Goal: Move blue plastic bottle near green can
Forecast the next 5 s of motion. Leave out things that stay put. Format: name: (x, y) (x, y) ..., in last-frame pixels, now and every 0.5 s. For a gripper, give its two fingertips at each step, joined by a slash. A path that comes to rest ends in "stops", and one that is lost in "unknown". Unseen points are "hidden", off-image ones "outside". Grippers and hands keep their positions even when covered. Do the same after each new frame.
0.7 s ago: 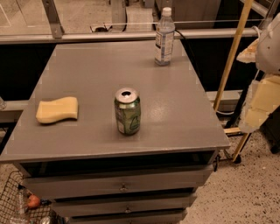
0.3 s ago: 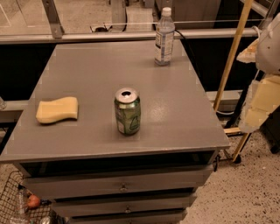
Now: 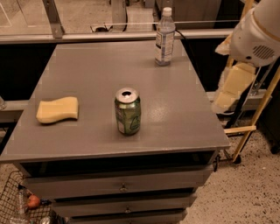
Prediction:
robot gripper: (217, 109)/(217, 51) (202, 100)/(206, 46) (192, 91)/(201, 42) (183, 80)/(197, 37) (171, 67)/(186, 34) (166, 60)/(178, 31) (158, 53)/(171, 28) (151, 47)/(164, 26) (147, 44)/(159, 25) (150, 40)/(156, 29) (150, 38)/(157, 26)

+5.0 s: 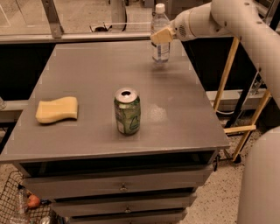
clear plastic water bottle: (161, 35) (160, 39) (160, 42) (159, 44) (156, 50) (152, 63) (146, 80) (145, 83) (143, 87) (142, 89) (143, 89)
robot gripper: (150, 38)/(157, 26) (152, 44)/(157, 29) (154, 50)/(158, 32) (153, 52)/(157, 34) (149, 59)/(154, 39) (147, 72)/(150, 49) (143, 87)/(146, 62) (142, 90)/(144, 65) (141, 94)/(143, 68) (143, 98)/(141, 69) (151, 103)/(138, 65)

